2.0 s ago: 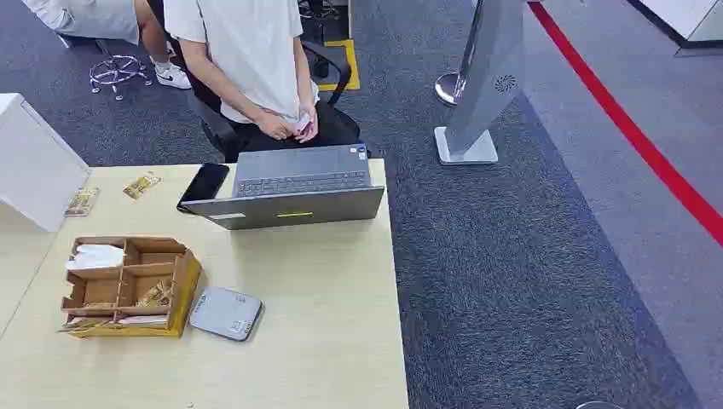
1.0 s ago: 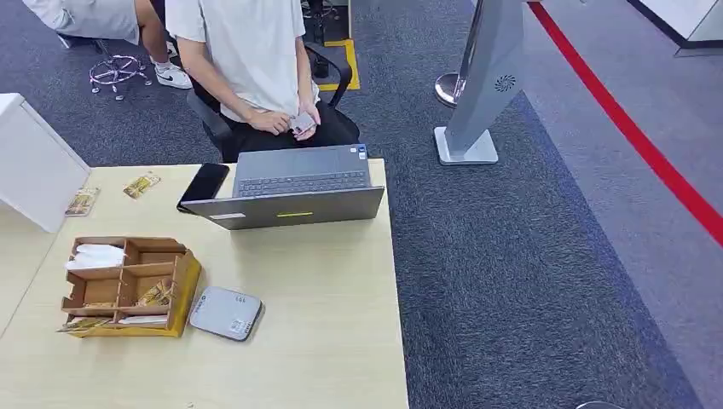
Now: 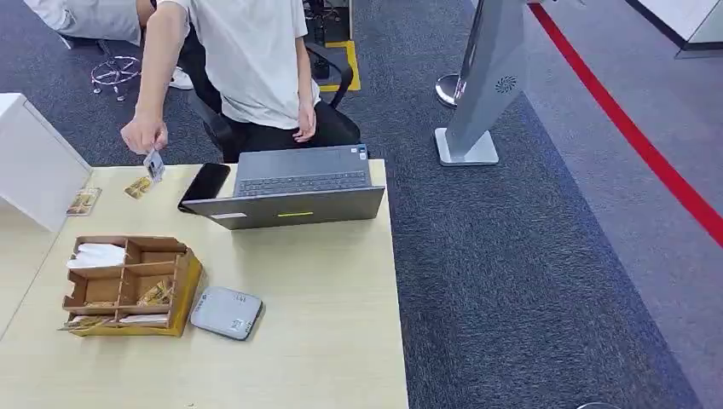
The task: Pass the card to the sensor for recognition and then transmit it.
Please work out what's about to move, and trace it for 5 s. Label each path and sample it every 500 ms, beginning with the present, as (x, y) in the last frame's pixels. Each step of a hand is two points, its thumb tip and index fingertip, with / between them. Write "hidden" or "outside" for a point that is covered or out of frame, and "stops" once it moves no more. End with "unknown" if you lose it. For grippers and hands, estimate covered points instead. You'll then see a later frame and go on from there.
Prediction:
white ID card: (154, 166) (97, 187) (38, 190) (28, 182) (19, 175) (18, 170) (28, 170) (38, 172) (46, 183) (54, 194) (52, 185)
robot hand: outside outside outside outside outside (68, 187)/(0, 168) (74, 188)/(0, 164) (76, 191)/(0, 161) (63, 203)/(1, 165) (50, 215)/(2, 168) (51, 200)/(15, 165)
human hand on the left: (162, 142)/(151, 151) (107, 166)/(91, 172) (60, 168)/(40, 178) (42, 163)/(26, 173) (24, 158)/(12, 168) (16, 154)/(6, 164) (24, 150)/(11, 163) (31, 150)/(17, 164) (39, 161)/(24, 173) (47, 172)/(32, 183) (40, 167)/(32, 179)
bystander's hand: outside outside outside outside outside outside outside (96, 28)/(96, 38) (99, 39)/(98, 50) (103, 50)/(99, 61) (102, 50)/(98, 61)

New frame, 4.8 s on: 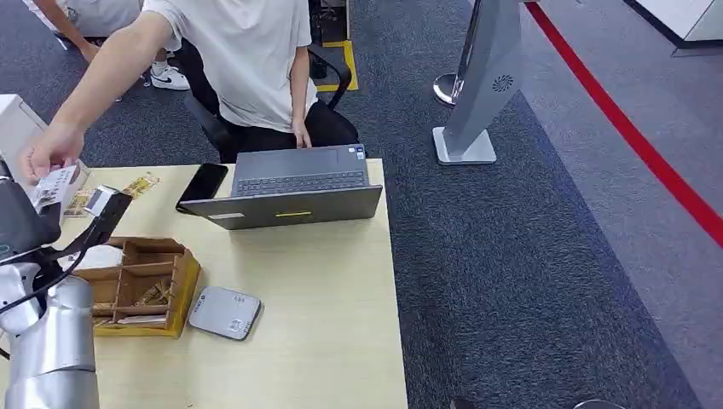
white ID card: (54, 189) (49, 178) (53, 183) (120, 208) (201, 242) (215, 289) (215, 296) (215, 302) (215, 308) (218, 310) (188, 286)
robot hand: (53, 206)/(5, 163) (48, 191)/(31, 168) (48, 195)/(41, 174) (112, 216)/(111, 198) (192, 249)/(197, 230) (207, 294)/(212, 276) (204, 299)/(210, 281) (202, 303)/(207, 285) (201, 308)/(205, 290) (206, 310)/(210, 293) (176, 291)/(179, 272)
human hand on the left: (43, 171)/(29, 181) (35, 161)/(37, 175) (219, 137)/(216, 147) (274, 141)/(267, 148) (265, 136)/(259, 149) (276, 141)/(269, 149) (273, 138)/(270, 146) (271, 135)/(270, 143) (267, 133)/(268, 142) (255, 134)/(254, 146) (257, 136)/(253, 148)
human hand on the right: (297, 140)/(303, 149) (297, 140)/(303, 149) (297, 140)/(303, 149) (295, 140)/(301, 149) (259, 133)/(259, 148) (238, 118)/(235, 132) (249, 123)/(248, 137) (259, 128)/(261, 143) (265, 133)/(268, 147) (253, 134)/(255, 148) (222, 112)/(224, 131)

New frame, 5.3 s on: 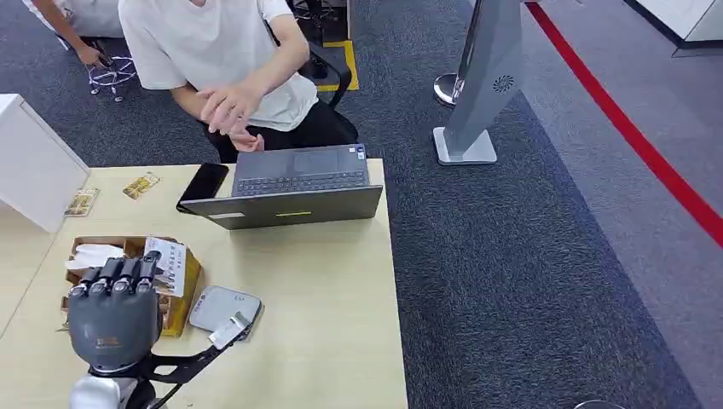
white ID card: (164, 267) (129, 256) (71, 176) (73, 148) (146, 177) (164, 185) stops
robot hand: (152, 277)/(155, 255) (117, 269)/(116, 244) (63, 186)/(58, 162) (59, 157)/(54, 135) (88, 168)/(67, 110) (126, 229)/(112, 163) (149, 273)/(143, 210) (147, 278)/(143, 216) (163, 370)/(162, 326) (169, 399)/(168, 349) (171, 405)/(170, 343)
human hand on the left: (260, 137)/(255, 149) (261, 138)/(255, 149) (258, 140)/(252, 150) (256, 141)/(248, 150) (258, 140)/(250, 150) (254, 138)/(250, 149) (249, 136)/(246, 150) (246, 139)/(239, 154) (242, 142)/(233, 157) stops
human hand on the right: (200, 95)/(202, 118) (174, 111)/(175, 163) (102, 114)/(89, 147) (83, 136)/(87, 153) (136, 170)/(134, 181) (192, 150)/(189, 163) (228, 132)/(228, 147) (240, 139)/(240, 154) (238, 143)/(237, 156) stops

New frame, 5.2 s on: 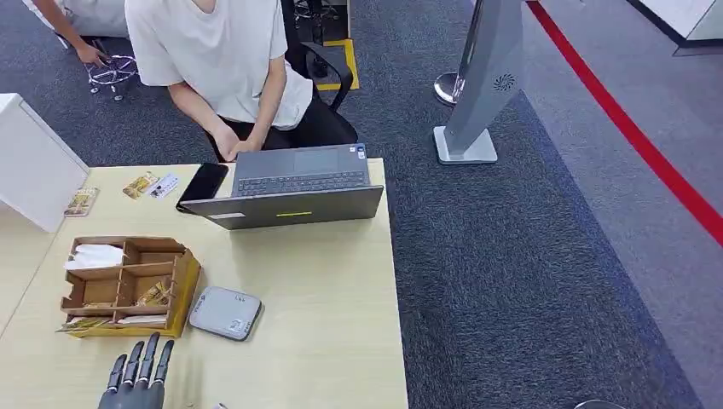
robot hand: (172, 407)/(171, 341) (140, 398)/(131, 331) (107, 388)/(92, 321) (89, 379)/(68, 313) (92, 372)/(69, 306) (95, 365)/(70, 299) (95, 357)/(69, 292) (91, 350)/(64, 286) (89, 338)/(62, 276) (101, 320)/(76, 258) (111, 317)/(88, 256)
human hand on the right: (236, 146)/(230, 157) (236, 146)/(230, 157) (236, 146)/(230, 157) (236, 146)/(230, 157) (236, 146)/(230, 157) (236, 146)/(230, 157) (219, 156)/(212, 169) (178, 182)/(165, 200) (156, 184)/(143, 204) (202, 132)/(201, 144) (187, 156)/(180, 172)
bystander's hand: (106, 55)/(103, 66) (108, 55)/(105, 65) (111, 55)/(108, 65) (113, 48)/(110, 57) (116, 31)/(112, 39) (118, 13)/(114, 21) (120, 2)/(115, 10) outside outside outside outside

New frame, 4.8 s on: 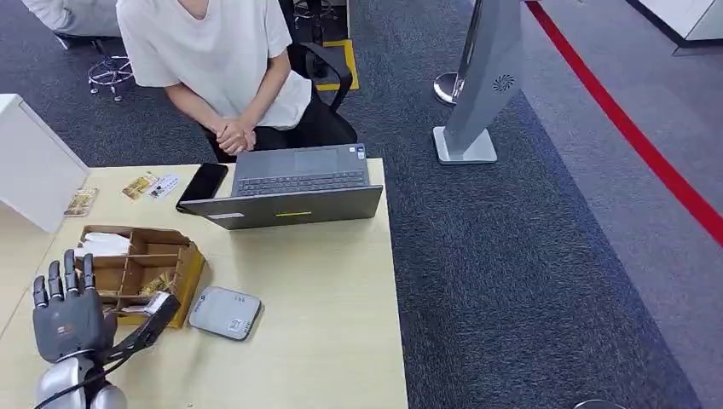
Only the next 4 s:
gold card: (90, 313) (90, 313) (94, 310) (98, 307) (102, 304) (104, 298) (136, 247) (73, 114) (97, 124)
robot hand: (111, 315)/(88, 255) (112, 320)/(87, 258) (108, 317)/(90, 267) (105, 314)/(93, 277) (102, 311)/(96, 287) (105, 303)/(102, 281) (124, 258)/(127, 245) (62, 124)/(59, 106) (82, 132)/(78, 110)
human hand on the right: (220, 133)/(220, 146) (138, 191)/(120, 211) (141, 197)/(125, 217) (144, 204)/(130, 223) (147, 210)/(136, 229) (147, 210)/(136, 229) (136, 185)/(148, 223) (102, 108)/(66, 151) (112, 124)/(90, 134)

